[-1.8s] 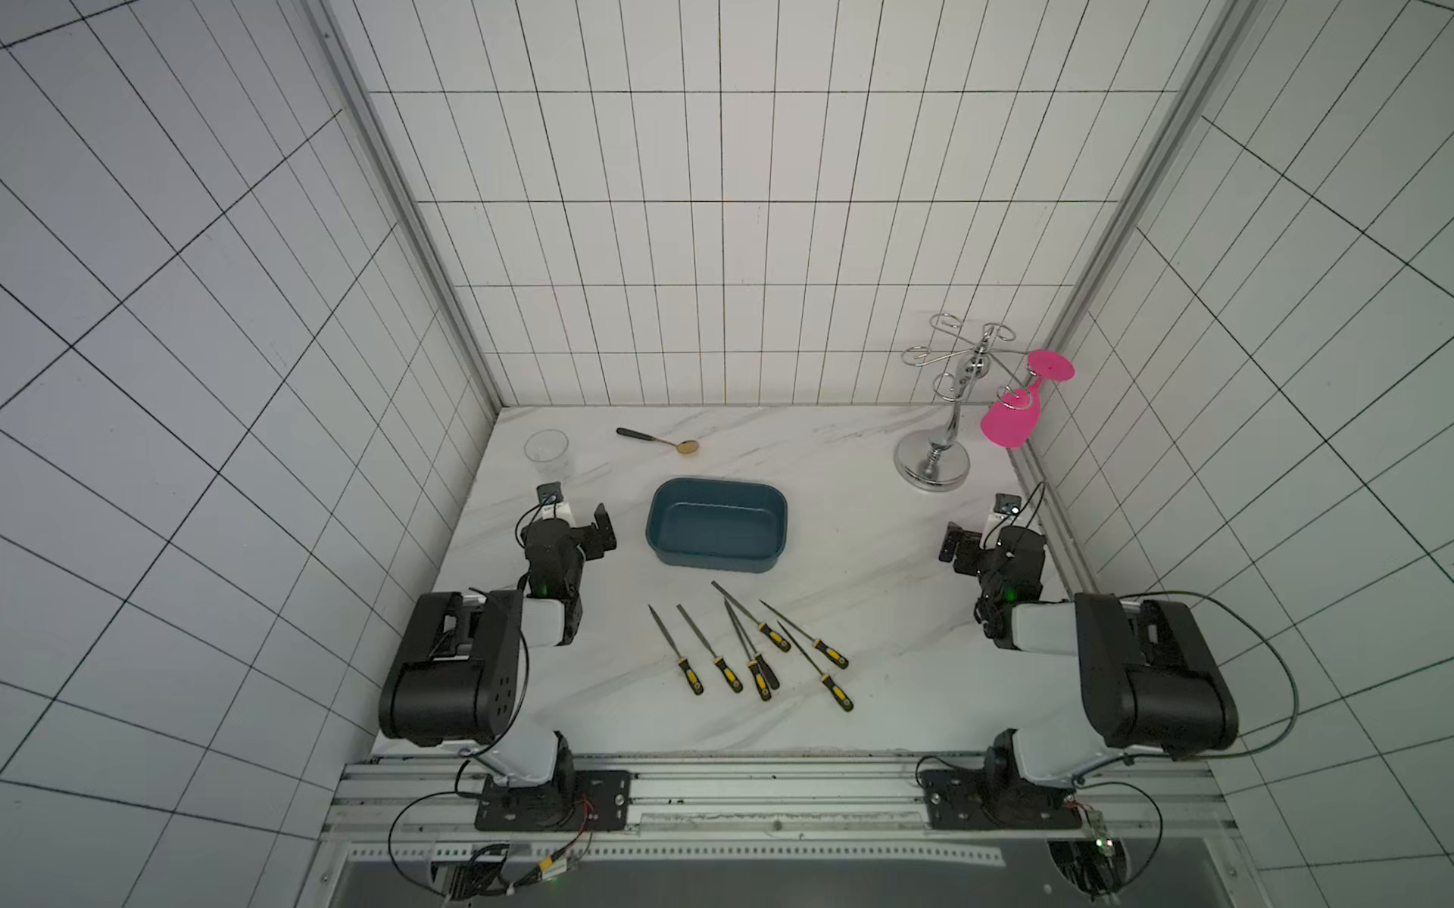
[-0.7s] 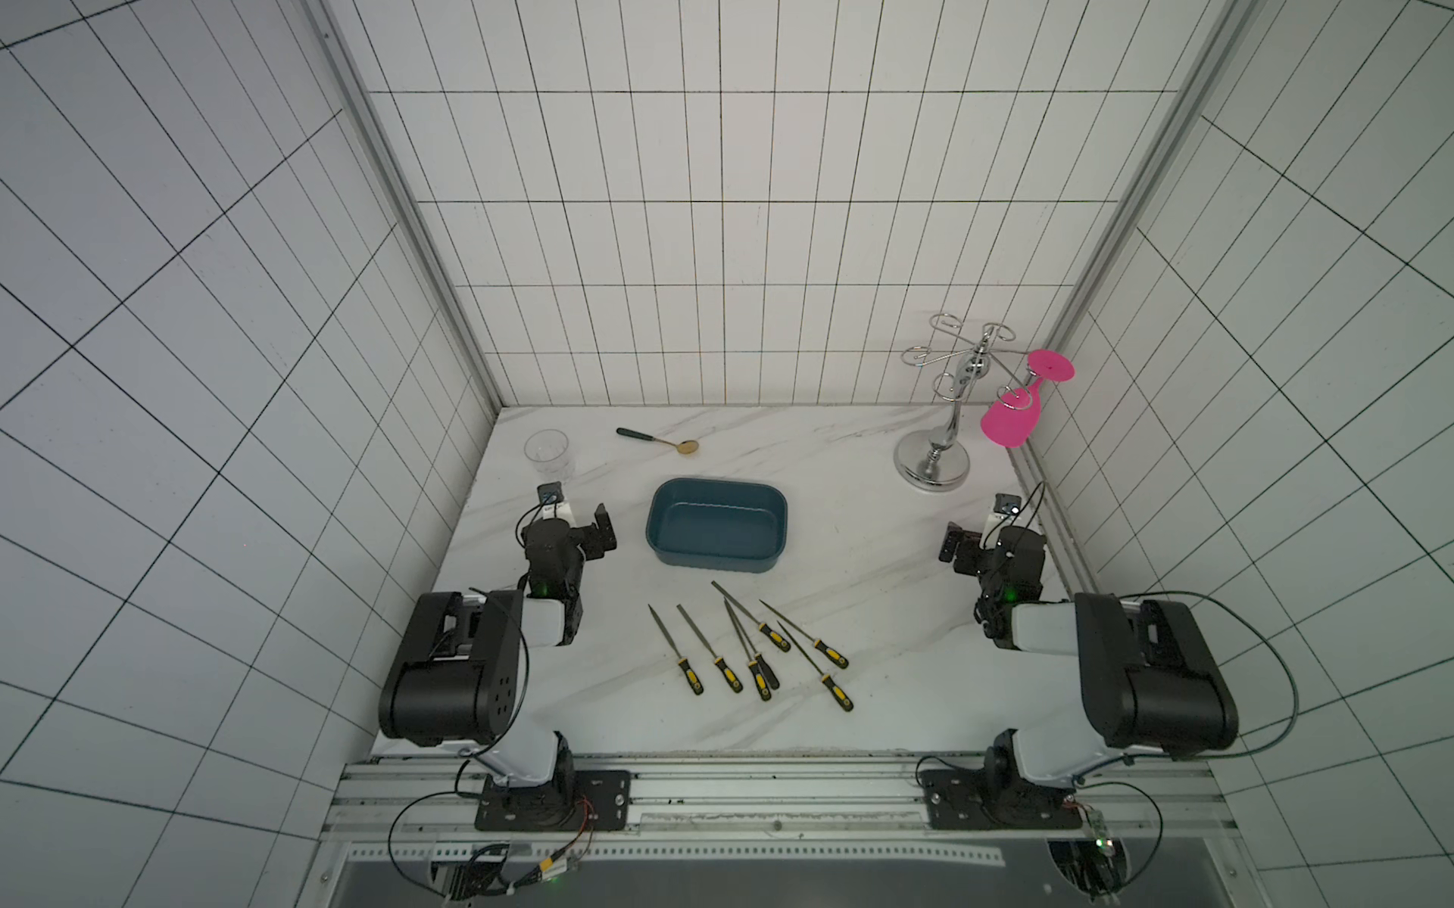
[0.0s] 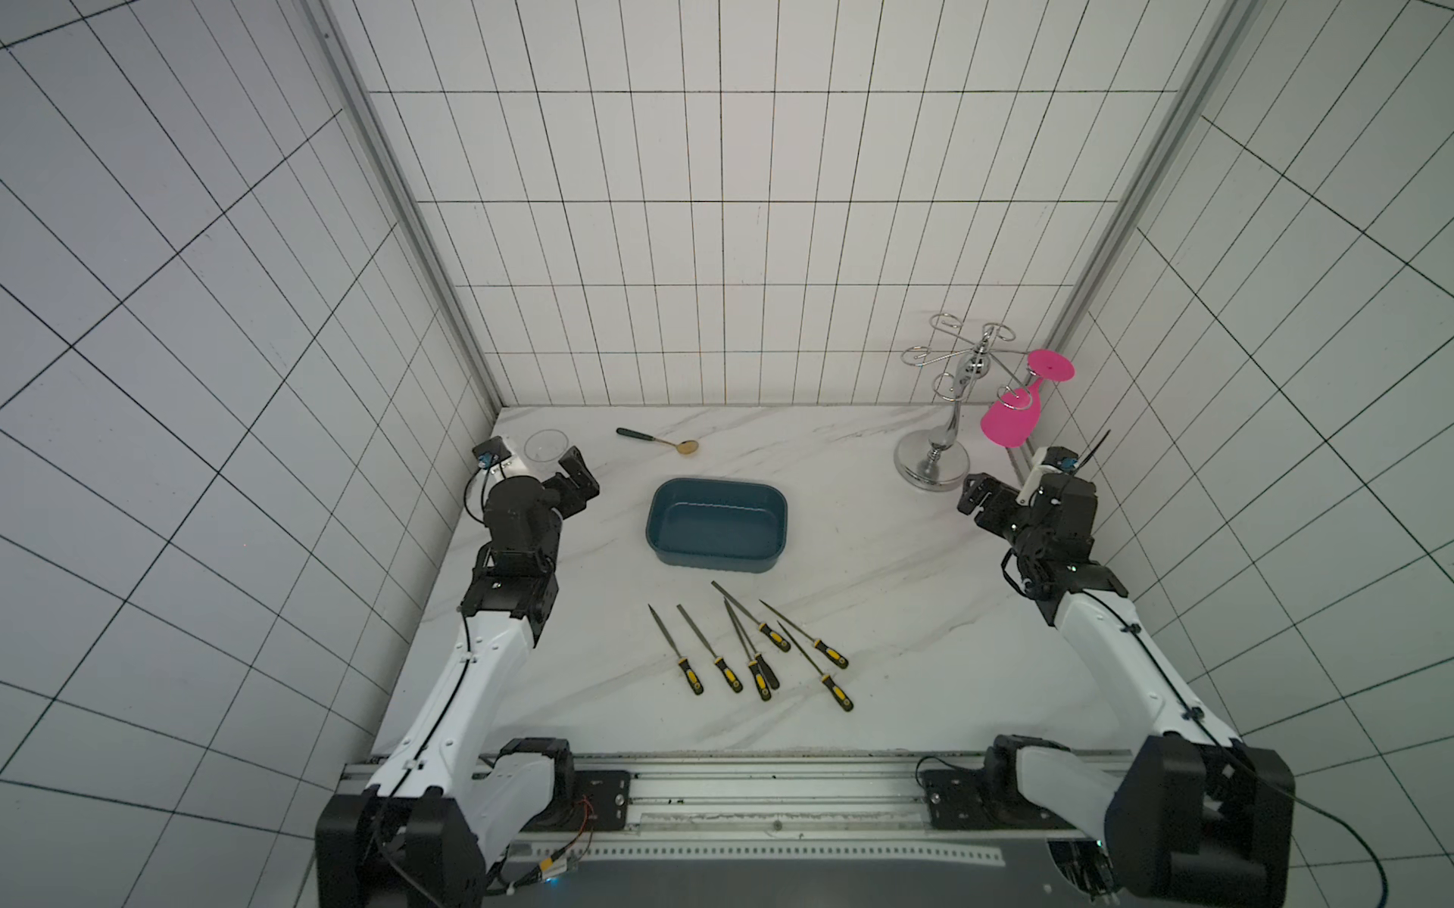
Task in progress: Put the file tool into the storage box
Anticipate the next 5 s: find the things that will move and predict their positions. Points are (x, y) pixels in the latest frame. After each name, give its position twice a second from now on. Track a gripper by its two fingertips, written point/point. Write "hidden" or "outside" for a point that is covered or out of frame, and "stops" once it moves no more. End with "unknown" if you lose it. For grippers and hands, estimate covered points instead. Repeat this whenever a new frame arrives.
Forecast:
file with yellow-black handle: (811, 638) (811, 638) (811, 638) (811, 638) (811, 638) (811, 638) (810, 638) (809, 638) (812, 640) (828, 607) (823, 554)
left gripper: (575, 447)/(552, 468) (638, 422)/(613, 415) (628, 438)/(592, 430) (618, 445)/(572, 436) (642, 456)/(599, 442) (651, 459)/(609, 445) (650, 459)/(609, 445) (650, 459)/(609, 445) (650, 459)/(609, 445) (657, 460)/(619, 445) (636, 452)/(599, 441)
right gripper: (959, 508)/(972, 477) (859, 561)/(850, 529) (840, 622)/(837, 587) (827, 670)/(820, 638) (824, 673)/(827, 643) (824, 670)/(833, 646) (826, 665)/(836, 648) (827, 663)/(836, 649) (827, 670)/(838, 658) (840, 650)/(851, 640) (837, 602)/(848, 592)

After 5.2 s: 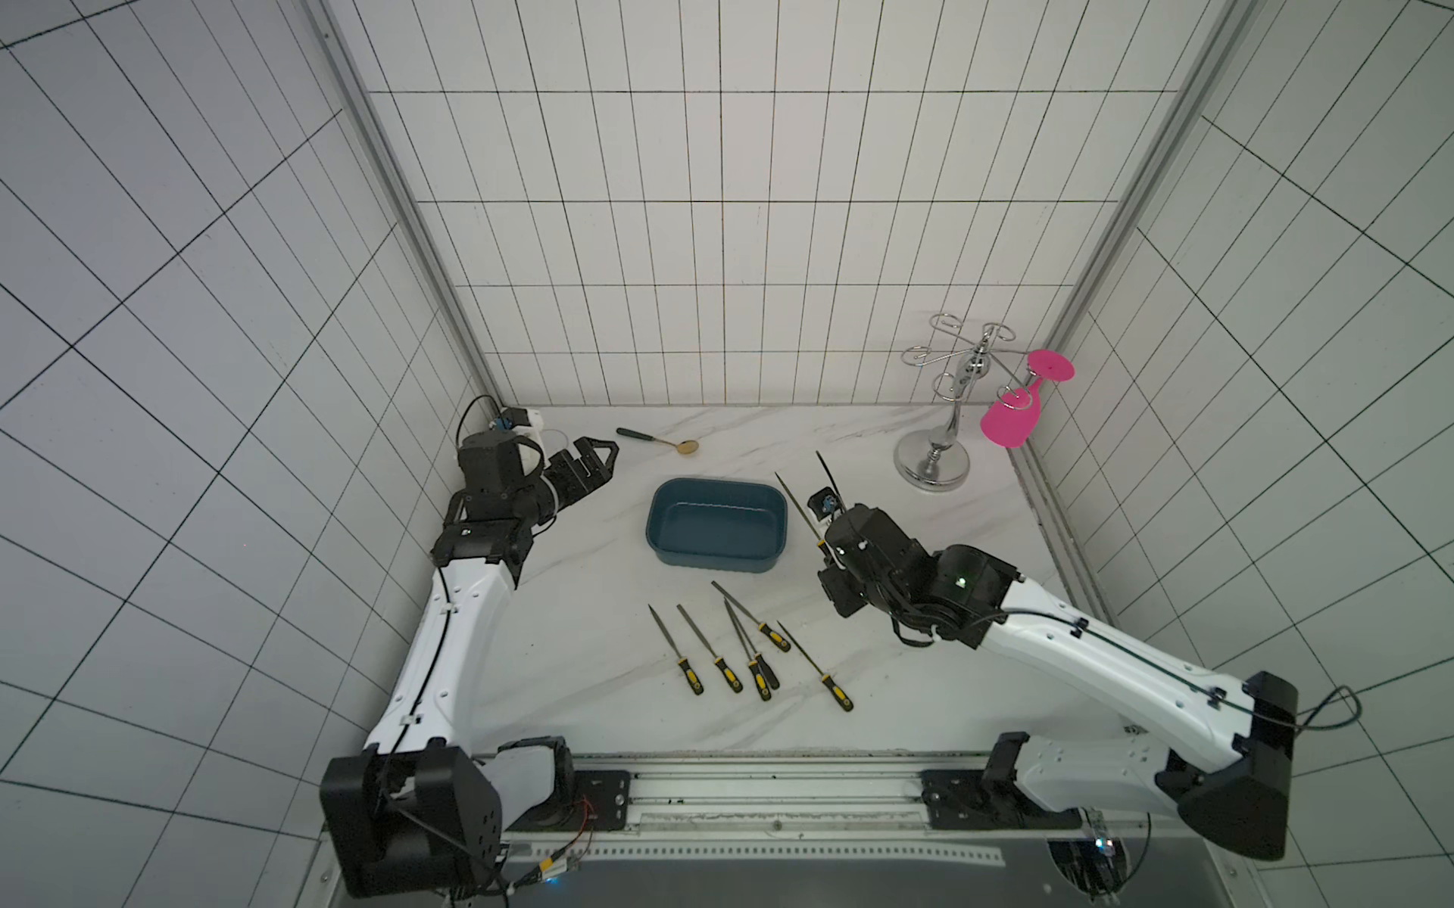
file with yellow-black handle: (813, 529) (750, 508) (725, 518) (720, 529) (727, 536) stops
left gripper: (618, 445)/(579, 438) (611, 443)/(570, 436) (618, 447)/(579, 438) (622, 449)/(582, 440) (625, 452)/(584, 440) (649, 457)/(610, 445) (683, 474)/(654, 459) (677, 473)/(647, 457) (639, 454)/(600, 441) stops
right gripper: (829, 574)/(841, 565) (770, 536)/(779, 527) (743, 540)/(752, 529) (736, 547)/(745, 536) (741, 552)/(752, 536) (776, 527)/(776, 503) (816, 565)/(814, 538) (839, 634)/(842, 607) (841, 686)/(849, 660) (832, 700)/(846, 680) (831, 704)/(843, 692)

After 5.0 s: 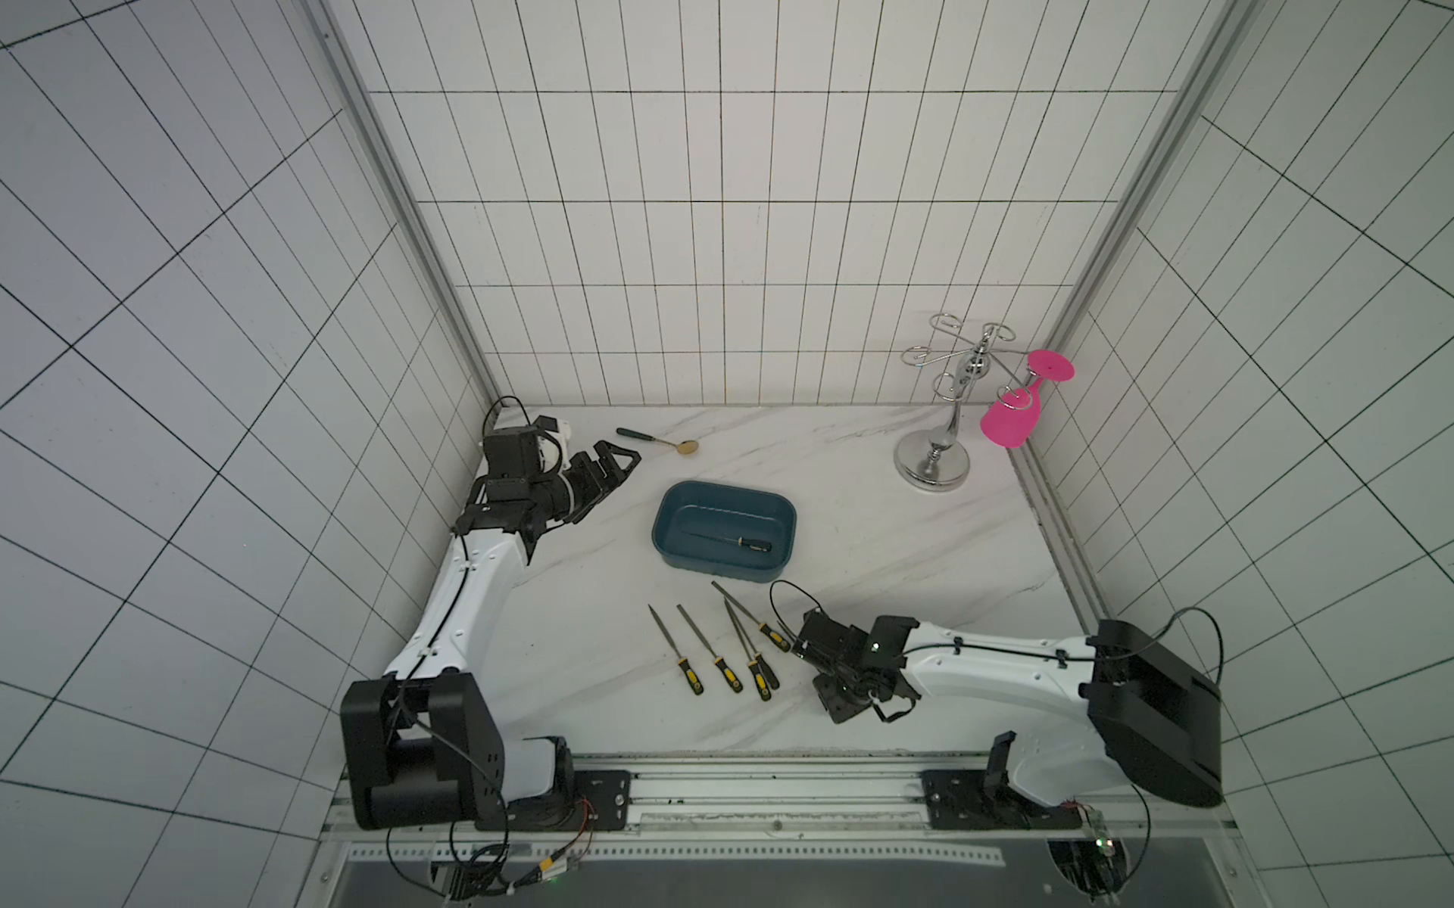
file with yellow-black handle: (822, 672) (827, 661) (816, 595) (782, 538) (739, 526) (727, 554) stops
left gripper: (641, 456)/(602, 443) (638, 449)/(597, 438) (672, 465)/(636, 452) (645, 452)/(609, 443) (647, 456)/(611, 443) (672, 479)/(643, 456) (632, 454)/(595, 451) (638, 449)/(595, 437) (693, 475)/(663, 456) stops
right gripper: (832, 704)/(843, 692) (838, 695)/(850, 686) (832, 631)/(843, 622) (800, 567)/(809, 558) (754, 549)/(763, 538) (741, 558)/(752, 540) (764, 527)/(766, 504) (803, 565)/(801, 540) (819, 602)/(817, 577) (805, 635)/(808, 610) (783, 651)/(790, 629)

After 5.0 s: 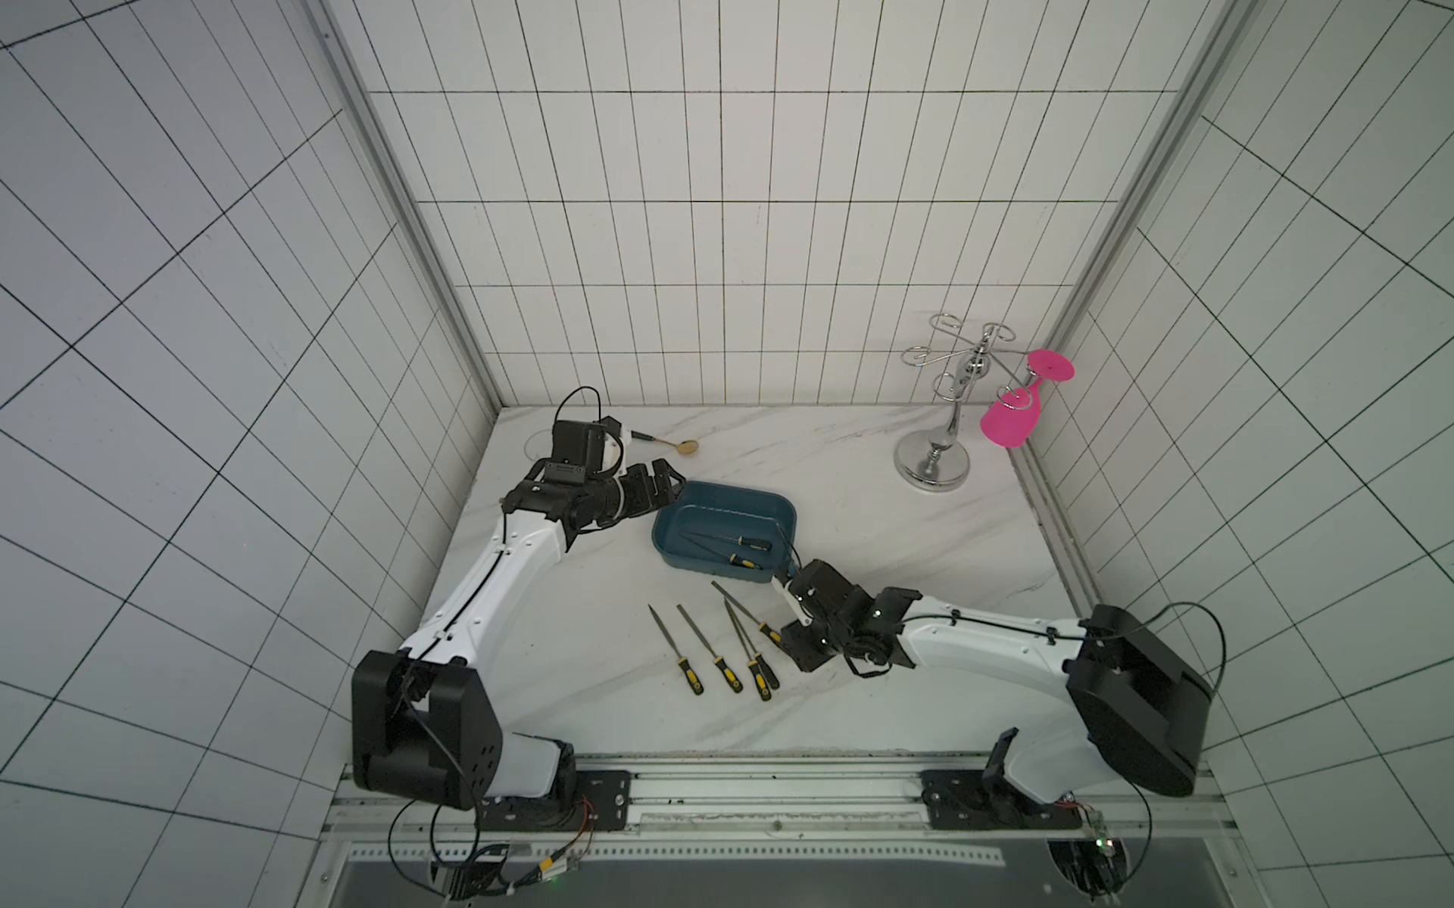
file with yellow-black handle: (757, 622) (757, 622) (757, 622) (760, 618) (772, 611) (784, 615) (768, 642) (762, 591) (757, 539) (748, 535) (738, 540)
left gripper: (688, 479)/(661, 459) (688, 479)/(661, 459) (688, 479)/(661, 459) (687, 479)/(661, 459) (682, 477)/(657, 456) (682, 477)/(657, 456) (682, 477)/(657, 456) (675, 477)/(646, 457) (668, 477)/(635, 458) (661, 489)/(626, 469) (656, 491)/(619, 469)
right gripper: (784, 651)/(791, 629) (768, 649)/(779, 631) (768, 645)/(777, 633) (768, 645)/(779, 635) (782, 638)/(793, 629) (795, 642)/(807, 633) (784, 670)/(795, 658) (782, 620)/(792, 610) (779, 571)/(789, 562) (768, 559)/(777, 547) (763, 549)/(768, 531)

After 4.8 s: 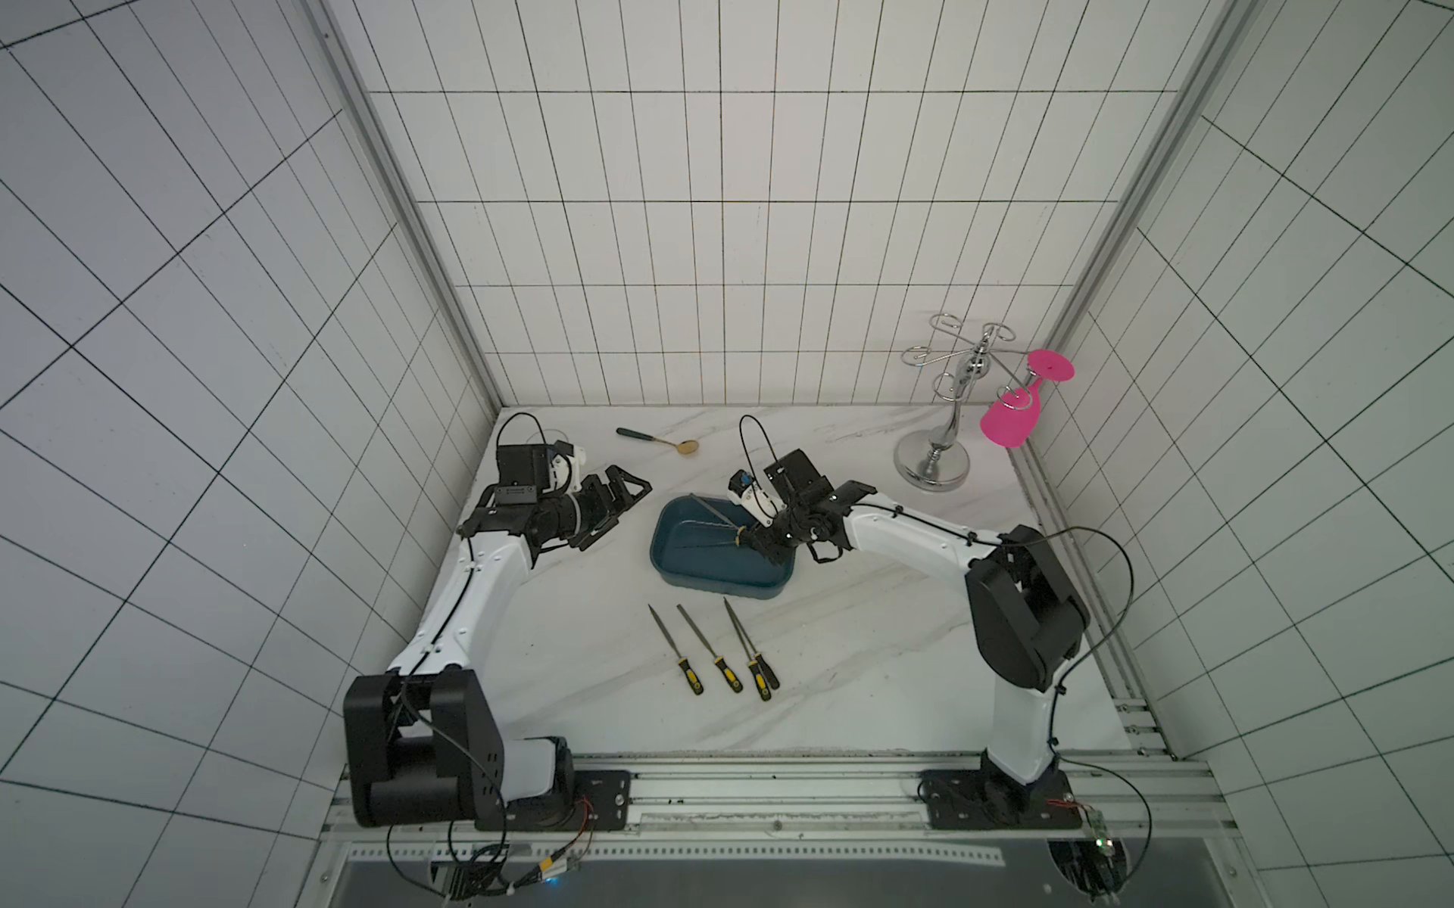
left gripper: (652, 486)/(613, 465) (663, 502)/(632, 477) (671, 518)/(656, 491) (679, 530)/(667, 498) (680, 533)/(670, 499) (684, 535)/(675, 502) (713, 541)/(704, 513) (726, 507)/(711, 478) (668, 516)/(652, 477) (649, 520)/(633, 479) (645, 520)/(629, 479)
right gripper: (759, 554)/(768, 540) (770, 538)/(768, 513) (810, 578)/(808, 549) (814, 569)/(810, 539) (822, 540)/(818, 512) (835, 590)/(825, 562) (847, 635)/(831, 606) (838, 659)/(824, 633) (795, 671)/(796, 646) (782, 673)/(788, 653) (779, 672)/(788, 658)

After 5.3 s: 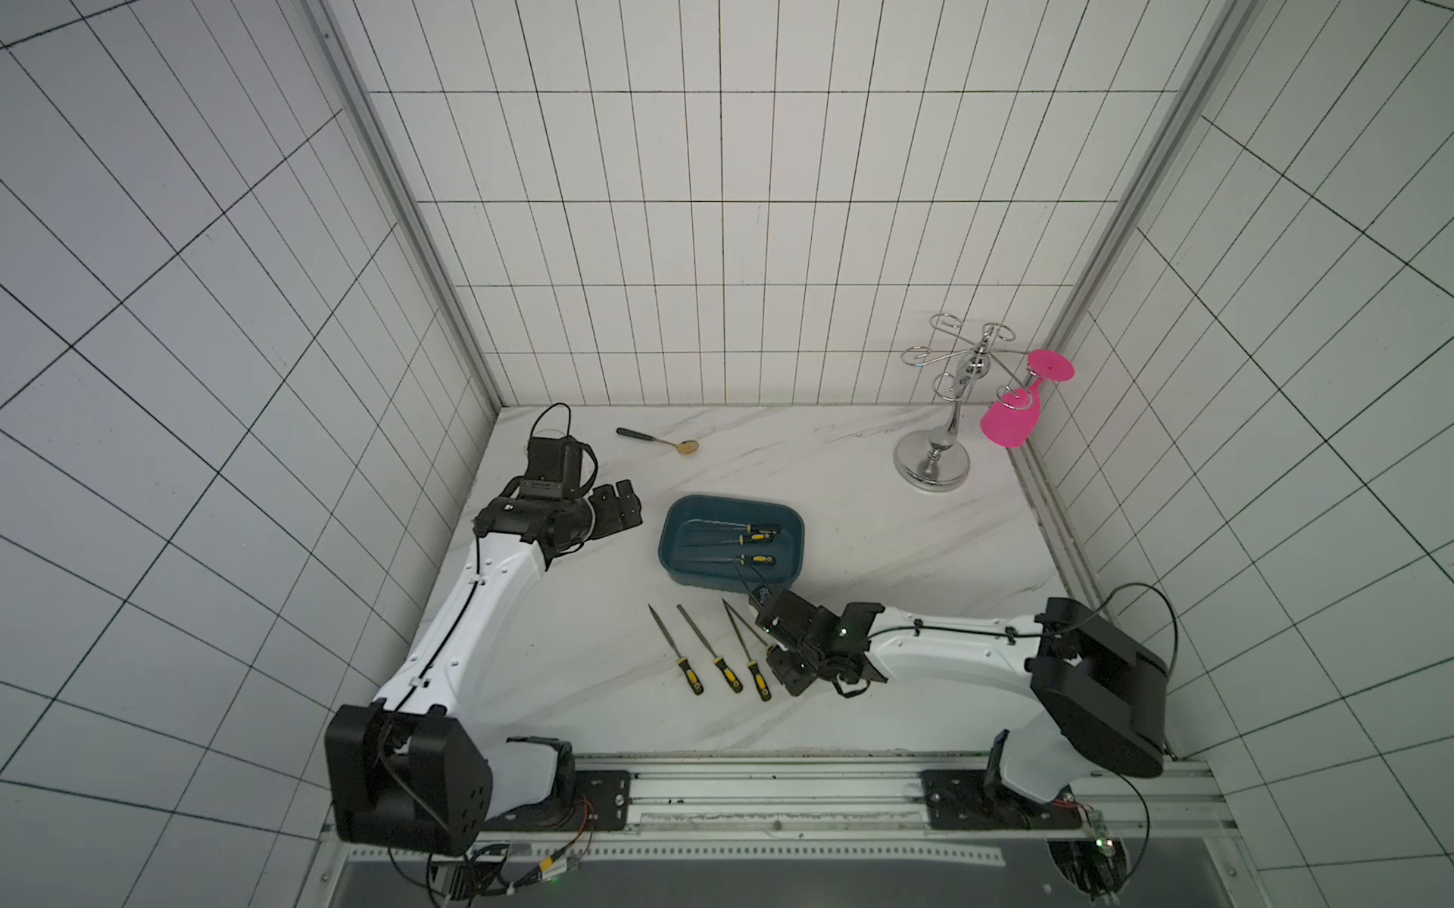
file with mostly black handle: (766, 642) (773, 639) (788, 625) (792, 608) (757, 550) (734, 562) stops
left gripper: (643, 520)/(627, 479) (643, 519)/(627, 478) (649, 501)/(629, 467) (664, 460)/(635, 444) (672, 459)/(640, 441) (673, 474)/(646, 454) (692, 539)/(678, 511) (712, 556)/(702, 536) (722, 551)/(712, 525) (690, 556)/(677, 523) (675, 599)/(659, 563)
right gripper: (777, 672)/(788, 661) (784, 668)/(795, 657) (799, 654)/(810, 643) (808, 638)/(819, 628) (780, 575)/(790, 563) (767, 567)/(776, 547) (816, 569)/(811, 540) (837, 612)/(826, 585) (836, 627)/(823, 600) (812, 654)/(801, 627) (791, 679)/(786, 651)

